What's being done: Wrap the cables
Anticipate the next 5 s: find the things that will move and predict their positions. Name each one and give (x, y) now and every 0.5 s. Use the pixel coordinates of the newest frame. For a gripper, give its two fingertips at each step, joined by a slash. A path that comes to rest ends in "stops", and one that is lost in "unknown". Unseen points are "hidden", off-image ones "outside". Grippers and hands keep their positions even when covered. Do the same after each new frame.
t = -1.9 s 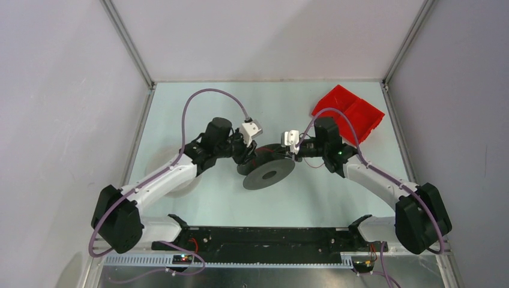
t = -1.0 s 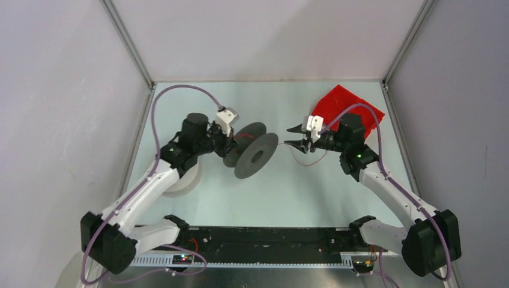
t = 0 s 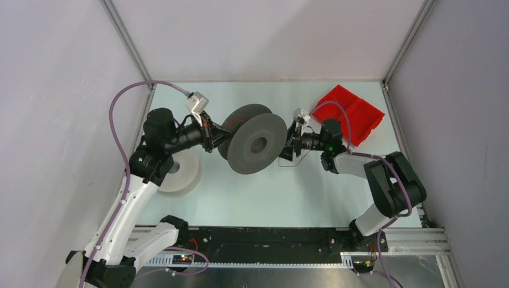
dark grey spool: (252, 138) (245, 122) (238, 115) (231, 122) (224, 130) (228, 140) (234, 149) (238, 155) (239, 153) (238, 135) (226, 112)
thin red cable: (269, 144) (263, 138) (259, 136) (257, 141) (256, 146) (254, 145) (251, 144) (250, 144) (250, 147) (251, 154) (250, 144)
robot's left gripper: (234, 132)/(234, 132) (230, 123)/(230, 123) (215, 106)/(215, 106) (213, 114)/(213, 114) (212, 127)/(212, 127) (219, 135)/(219, 135) (226, 143)/(226, 143) (226, 144)/(226, 144) (227, 141)/(227, 141) (223, 125)/(223, 125) (208, 111)/(208, 111)
robot's right gripper: (270, 152)/(272, 142) (268, 157)/(268, 157) (261, 164)/(261, 164) (247, 161)/(247, 161) (246, 145)/(246, 145) (239, 127)/(239, 127) (258, 124)/(258, 123) (265, 140)/(266, 136) (256, 145)/(258, 135) (250, 154)/(250, 150) (247, 162)/(247, 162)

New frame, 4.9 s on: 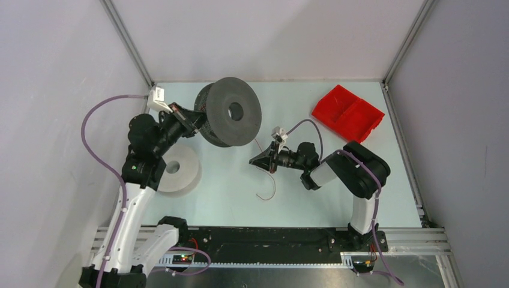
dark grey spool: (227, 112) (217, 113) (208, 119) (202, 121) (202, 122) (204, 122) (207, 124) (213, 133) (221, 144) (227, 152) (233, 153)
thin red cable: (251, 143) (237, 151) (228, 149) (226, 141) (235, 138) (238, 141) (236, 137) (241, 130) (246, 126) (250, 125) (253, 132)
robot's left gripper: (209, 112)/(209, 112) (196, 107)/(196, 107) (196, 118)/(196, 118) (190, 117)/(190, 117) (189, 119)/(189, 119) (190, 117)/(190, 117) (194, 118)/(194, 118) (204, 127)/(204, 127) (216, 134)/(216, 134) (222, 141)/(222, 141) (225, 140)/(225, 140)
robot's right gripper: (249, 161)/(249, 161) (230, 159)/(230, 159) (240, 150)/(240, 150) (241, 142)/(241, 142) (258, 139)/(258, 139) (257, 144)/(257, 144) (235, 140)/(235, 140) (227, 124)/(227, 124) (239, 121)/(239, 121) (247, 127)/(248, 127) (261, 133)/(261, 132)

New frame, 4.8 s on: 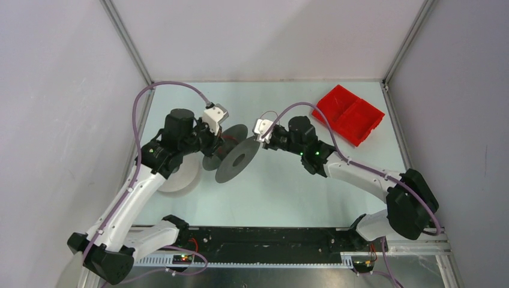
dark grey spool: (231, 154) (236, 150) (236, 138) (236, 123) (237, 115) (238, 114) (240, 114) (241, 114) (241, 113) (241, 112) (242, 108)
thin red cable: (251, 130) (257, 138) (253, 134) (249, 126) (247, 121) stops
robot's left gripper: (225, 141)/(225, 141) (227, 137)/(227, 137) (223, 123)/(223, 123) (218, 113)/(218, 113) (217, 106)/(217, 106) (217, 105)/(217, 105) (219, 106)/(219, 106) (219, 105)/(219, 105) (219, 104)/(219, 104) (219, 104)/(219, 104) (220, 99)/(220, 99)
robot's right gripper: (255, 132)/(255, 132) (264, 133)/(265, 132) (267, 138)/(267, 137) (263, 138)/(263, 137) (261, 136)/(261, 134) (266, 127)/(269, 121) (264, 128)/(267, 120) (260, 125)/(263, 116) (253, 126)/(257, 115) (254, 118)/(254, 118) (264, 132)/(264, 132)

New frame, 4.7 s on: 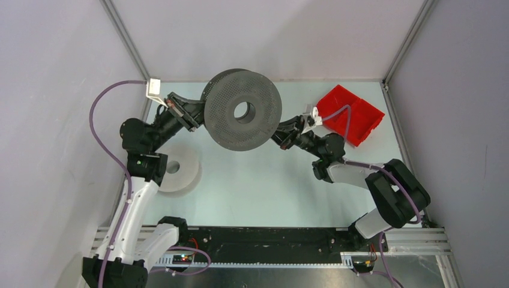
dark grey spool: (241, 110) (243, 106) (239, 96) (235, 87) stops
thin red cable: (249, 119) (250, 120) (246, 111) (241, 100) hidden hidden hidden hidden hidden hidden hidden
robot's left gripper: (219, 101)/(219, 101) (221, 98)/(221, 98) (219, 89)/(219, 89) (213, 87)/(213, 87) (216, 93)/(216, 93) (216, 96)/(216, 96) stops
robot's right gripper: (261, 126)/(261, 126) (261, 141)/(261, 141) (253, 139)/(253, 139) (251, 118)/(251, 118) (244, 116)/(244, 116) (239, 115)/(239, 115) (240, 113)/(240, 113) stops

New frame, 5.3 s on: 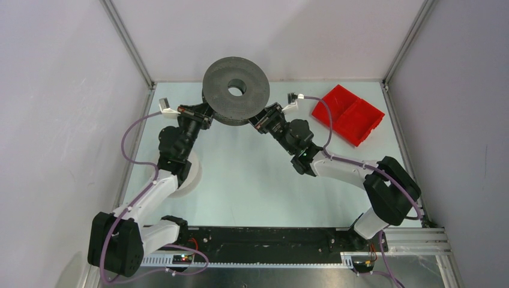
dark grey spool: (235, 91) (236, 90) (240, 92) (245, 96) (248, 98) (250, 104) (252, 111) (253, 115) (254, 116) (257, 115) (261, 115)
robot's left gripper: (219, 98)/(219, 98) (220, 98)/(220, 98) (222, 99)/(222, 99) (227, 101)/(227, 101) (230, 101)/(230, 101) (235, 105)/(235, 105) (237, 114)/(237, 114) (238, 123)/(238, 122) (239, 125)/(239, 123) (238, 128)/(238, 126) (231, 130)/(232, 128)
robot's right gripper: (242, 109)/(243, 110) (245, 109)/(247, 110) (251, 112)/(252, 113) (265, 115)/(267, 116) (288, 118)/(291, 120) (284, 109)/(286, 110) (276, 108)/(276, 109) (273, 111)/(273, 111) (275, 110)/(275, 110) (278, 108)/(278, 108) (280, 108)/(280, 108)

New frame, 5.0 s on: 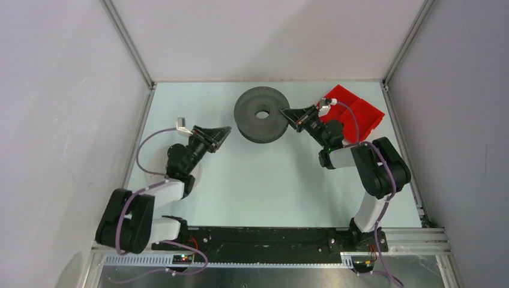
dark grey spool: (262, 115) (261, 113) (261, 115) (265, 118) (279, 116) (275, 120) stops
white spool: (175, 170) (175, 170) (175, 170) (175, 170) (175, 170) (175, 170) (175, 170) (175, 170) (176, 169) (180, 161) (184, 153)
robot's left gripper: (229, 129)/(230, 127) (219, 120)/(222, 119) (204, 130)/(212, 130) (198, 132)/(207, 133) (180, 138)/(194, 133) (173, 144)/(187, 137) (170, 149)/(187, 140) (150, 164)/(163, 149) (150, 188)/(155, 169) (167, 161)/(167, 158) (173, 143)/(173, 143)
robot's right gripper: (281, 109)/(281, 109) (278, 107)/(278, 107) (276, 106)/(276, 107) (281, 109)/(284, 114) (293, 103)/(299, 110) (292, 111)/(299, 117) (291, 117)/(299, 122) (304, 102)/(313, 105) (303, 107)/(311, 110) stops

